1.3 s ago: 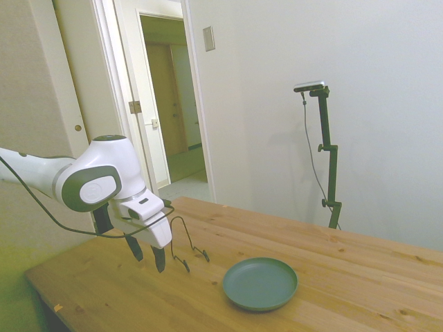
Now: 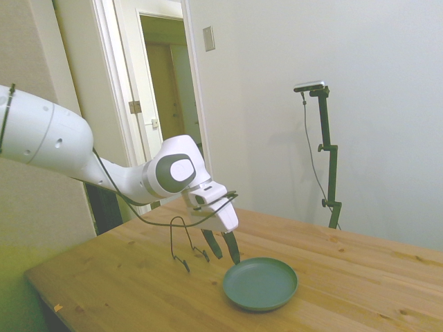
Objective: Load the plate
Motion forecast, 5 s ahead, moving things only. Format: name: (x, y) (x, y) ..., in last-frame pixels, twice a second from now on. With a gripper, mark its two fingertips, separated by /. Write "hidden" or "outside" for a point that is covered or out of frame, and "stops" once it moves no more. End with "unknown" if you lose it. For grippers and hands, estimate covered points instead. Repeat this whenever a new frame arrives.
green plate: (260, 284) (260, 284) (260, 284) (260, 284) (263, 286) (270, 291) (269, 292) (232, 255) (205, 236) (184, 221) (190, 221)
gripper: (235, 259)/(220, 254) (240, 261)/(226, 258) (246, 270)/(232, 266) (247, 270)/(232, 267) (246, 272)/(237, 271) (247, 276)/(243, 275) (244, 272)/(244, 272) (210, 232)/(210, 232) (173, 207)/(173, 207) (161, 198)/(161, 198) (168, 201)/(168, 201)

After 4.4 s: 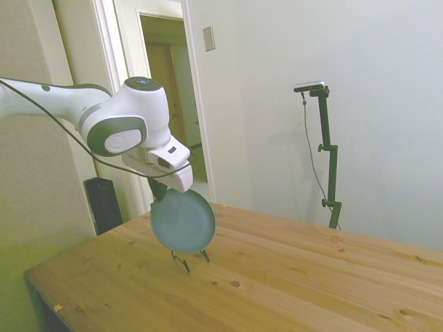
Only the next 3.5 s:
gripper: (160, 196)/(160, 196) (168, 201)/(168, 201) (158, 199)/(158, 199) (159, 203)/(159, 203) (159, 207)/(159, 207) (159, 210)/(159, 210) (161, 207)/(155, 205) (158, 190)/(138, 184)

